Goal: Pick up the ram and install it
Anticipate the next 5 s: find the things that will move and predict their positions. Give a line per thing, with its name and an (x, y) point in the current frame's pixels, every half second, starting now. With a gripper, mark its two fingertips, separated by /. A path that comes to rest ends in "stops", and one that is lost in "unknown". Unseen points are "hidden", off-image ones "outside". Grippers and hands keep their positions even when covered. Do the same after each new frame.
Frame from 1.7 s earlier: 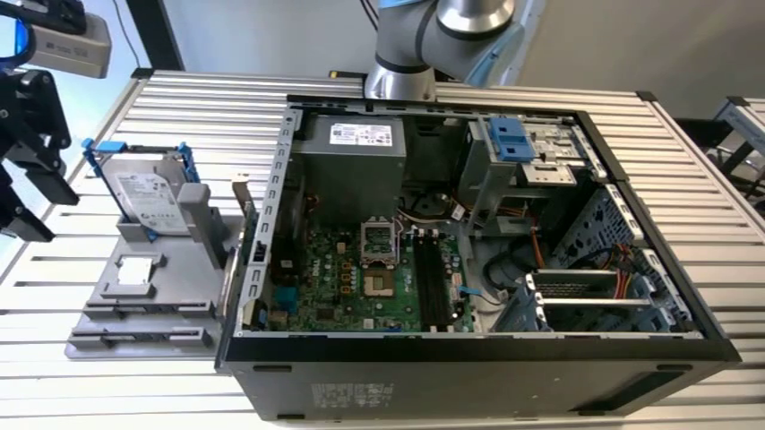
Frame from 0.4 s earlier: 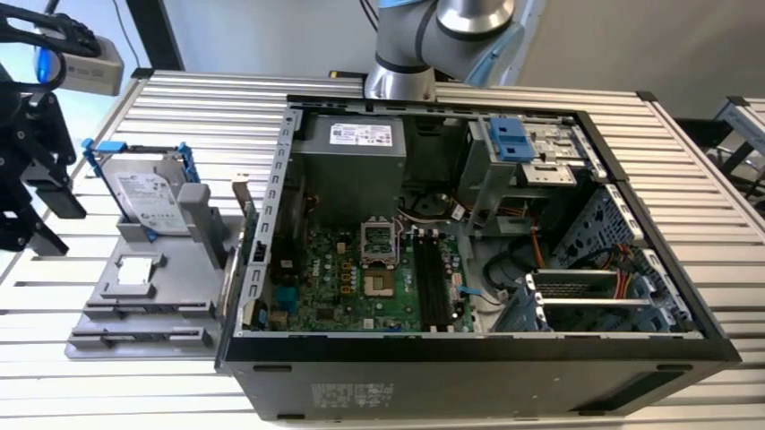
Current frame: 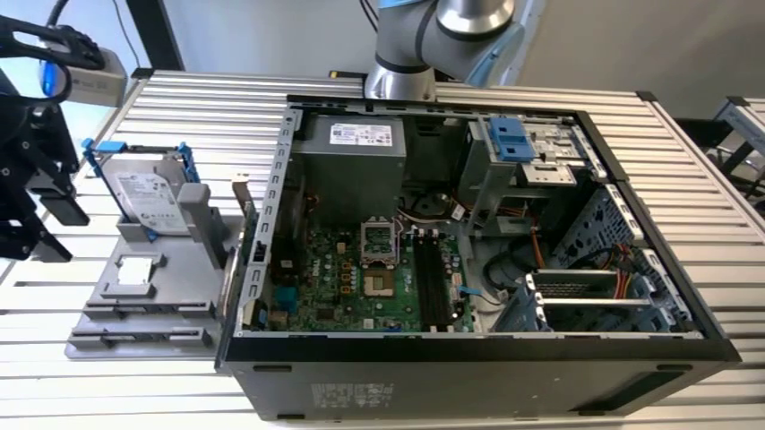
gripper: (82, 192)/(40, 276) (86, 200)/(45, 283) (90, 206)/(51, 289) (95, 212)/(53, 294) (98, 216)/(57, 298) (100, 219)/(60, 301) (103, 223)/(64, 304) (106, 229)/(67, 310) (108, 234)/(70, 314) (110, 238)/(73, 317) (114, 242)/(77, 321)

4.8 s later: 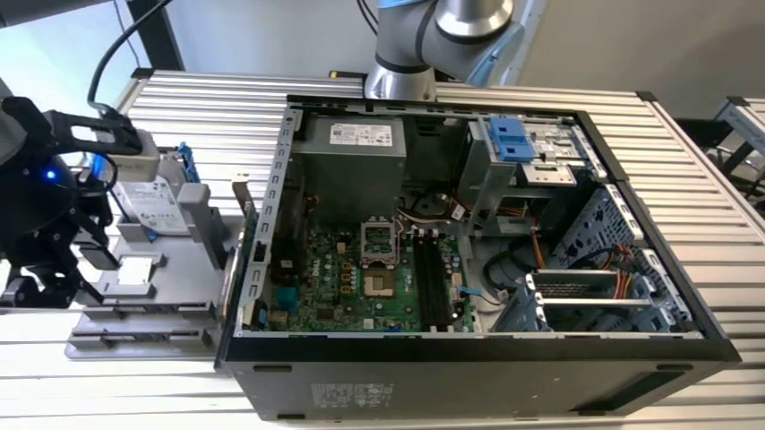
gripper: (112, 240)/(75, 319) (116, 245)/(80, 323) (119, 249)/(84, 327) (120, 255)/(86, 333) (122, 265)/(88, 343) (122, 272)/(88, 350) (123, 279)/(87, 357) (124, 279)/(89, 357) (129, 281)/(94, 358) stops

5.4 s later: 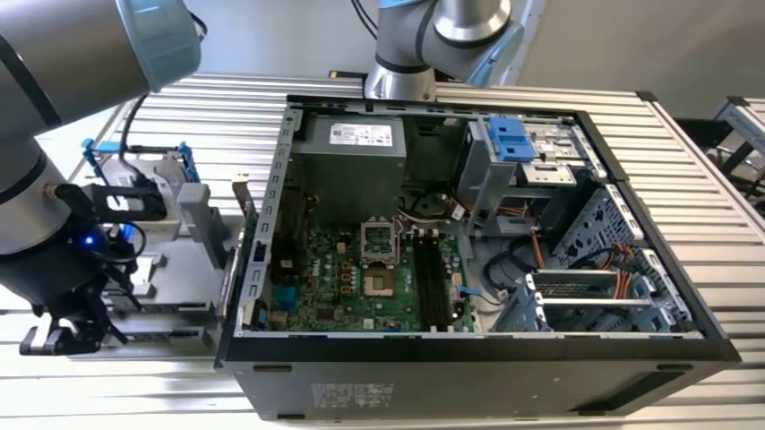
gripper: (135, 284)/(101, 361) (137, 286)/(105, 361) (139, 286)/(109, 361) (142, 286)/(113, 360) (145, 289)/(117, 363) (146, 292)/(118, 365) (146, 295)/(119, 369) (146, 296)/(119, 369) (146, 296)/(119, 369) (146, 296)/(119, 370) (139, 329)/(134, 342)

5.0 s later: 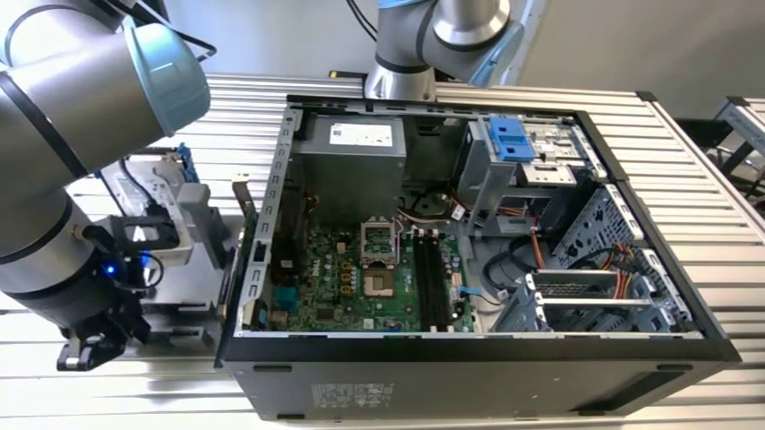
RAM stick: (139, 338) (139, 338) (139, 338) (135, 334) (128, 328) (121, 322) (114, 315) (105, 306) (96, 295) (86, 282) (75, 268)
gripper: (139, 329)/(134, 342) (137, 336)/(137, 336) (137, 337)/(137, 337) (137, 337)/(137, 337) (132, 332)/(132, 332) (124, 323)/(124, 323) (115, 313)/(115, 313) (106, 303)/(106, 303) (95, 292)/(95, 292) (84, 279)/(84, 279) (72, 265)/(72, 265)

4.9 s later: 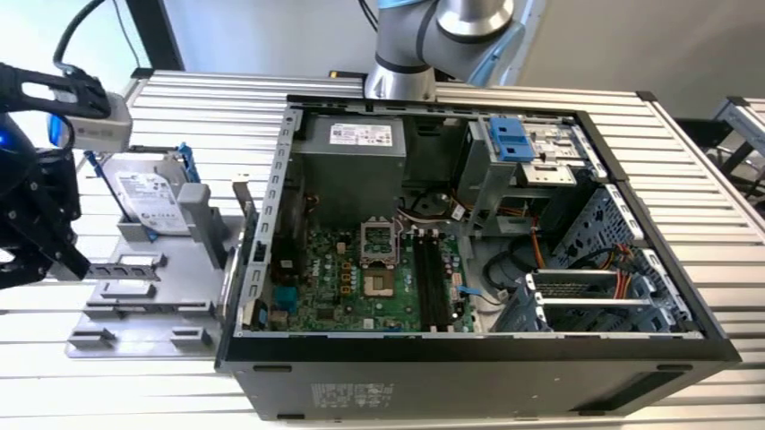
RAM stick: (78, 271) (66, 256) (54, 241) (42, 226) (39, 223) (60, 223) (84, 223) (114, 223) (144, 223) (174, 223) (201, 221)
gripper: (74, 268)/(74, 268) (61, 253)/(61, 253) (46, 237)/(46, 237) (33, 222)/(33, 222) (33, 222)/(33, 222) (52, 222)/(52, 222) (85, 223)/(85, 223) (116, 223)/(116, 223) (148, 223)/(148, 223) (179, 223)/(179, 223) (210, 220)/(210, 220)

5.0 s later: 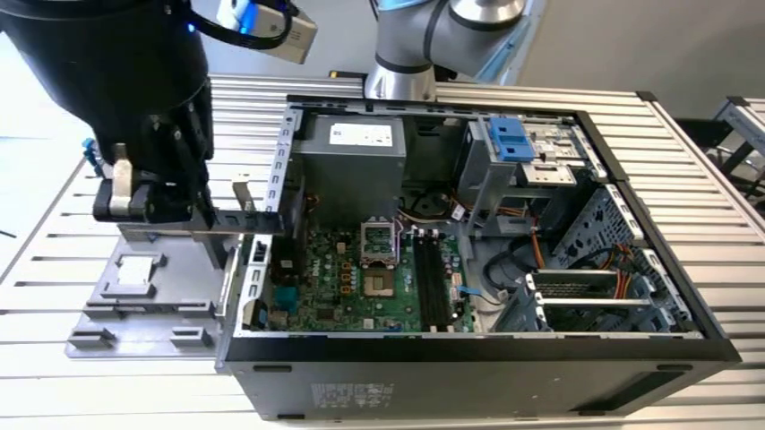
RAM stick: (201, 221) (235, 218) (265, 214) (293, 209) (316, 206) (340, 203) (364, 200) (387, 197) (413, 193) (438, 191) (459, 189)
gripper: (210, 220)/(210, 220) (240, 216)/(240, 216) (268, 213)/(268, 213) (294, 209)/(294, 209) (319, 206)/(319, 206) (344, 203)/(344, 203) (369, 200)/(369, 200) (393, 198)/(393, 198) (417, 196)/(417, 196) (440, 193)/(440, 193) (463, 191)/(463, 191)

